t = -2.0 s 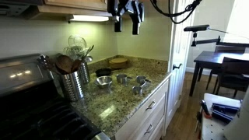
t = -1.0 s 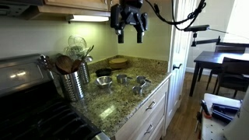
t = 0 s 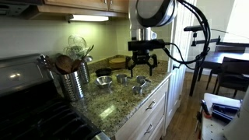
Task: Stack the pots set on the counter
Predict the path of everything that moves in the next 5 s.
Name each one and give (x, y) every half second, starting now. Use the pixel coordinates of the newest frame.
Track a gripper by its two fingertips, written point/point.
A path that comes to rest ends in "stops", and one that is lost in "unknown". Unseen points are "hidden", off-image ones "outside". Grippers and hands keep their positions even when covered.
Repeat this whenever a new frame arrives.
small steel measuring cup: (138, 89) (138, 89) (138, 89) (138, 89) (138, 89) (138, 89) (138, 89) (139, 89) (142, 83) (146, 74) (148, 71)
gripper: (150, 75)/(133, 76) (151, 81)/(136, 80) (150, 86)/(138, 83) (143, 87)/(132, 84) (142, 90)/(131, 86) (143, 90)/(133, 87) (143, 91)/(135, 89) (143, 91)/(136, 89) (146, 84)/(139, 83) (152, 74)/(145, 72) (154, 71)/(147, 69)

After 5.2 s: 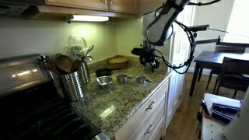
small steel measuring cup: (148, 70) (145, 73) (143, 75) (144, 76) (142, 76) (141, 76) (141, 77) stops
gripper: (152, 72)/(146, 70) (149, 77)/(143, 74) (146, 77)/(141, 74) (148, 78)/(142, 75) (147, 78)/(142, 75) (145, 77)/(140, 75) (146, 77)/(138, 73) (146, 78)/(137, 74) (147, 79)/(136, 76) stops

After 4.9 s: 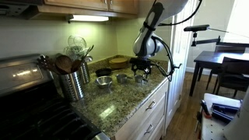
small steel measuring cup: (140, 78) (140, 78) (139, 78) (138, 78) (138, 79) (137, 79) (134, 78) (131, 76) (126, 70) (121, 64) (121, 68)
medium steel measuring cup: (140, 79) (140, 79) (139, 79) (138, 80) (138, 80) (137, 80) (134, 79) (131, 77) (126, 71) (122, 66) (121, 70)
gripper: (146, 78)/(136, 75) (145, 79)/(135, 76) (144, 79)/(134, 76) (144, 79)/(134, 77) (143, 79)/(135, 77) (139, 81)/(131, 79) (136, 81)/(127, 79) (136, 78)/(127, 76) (131, 69)/(121, 68) (125, 66)/(116, 65) (125, 70)/(116, 69)

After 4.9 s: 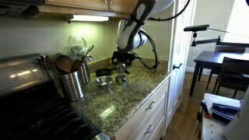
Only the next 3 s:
small steel measuring cup: (121, 68) (121, 71) (120, 73) (120, 78) stops
medium steel measuring cup: (121, 69) (121, 72) (120, 75) (120, 79) stops
gripper: (125, 69)/(116, 68) (125, 73)/(116, 72) (124, 74)/(115, 73) (124, 75)/(114, 74) (125, 73)/(114, 72) (129, 72)/(116, 73) (139, 67)/(127, 72)

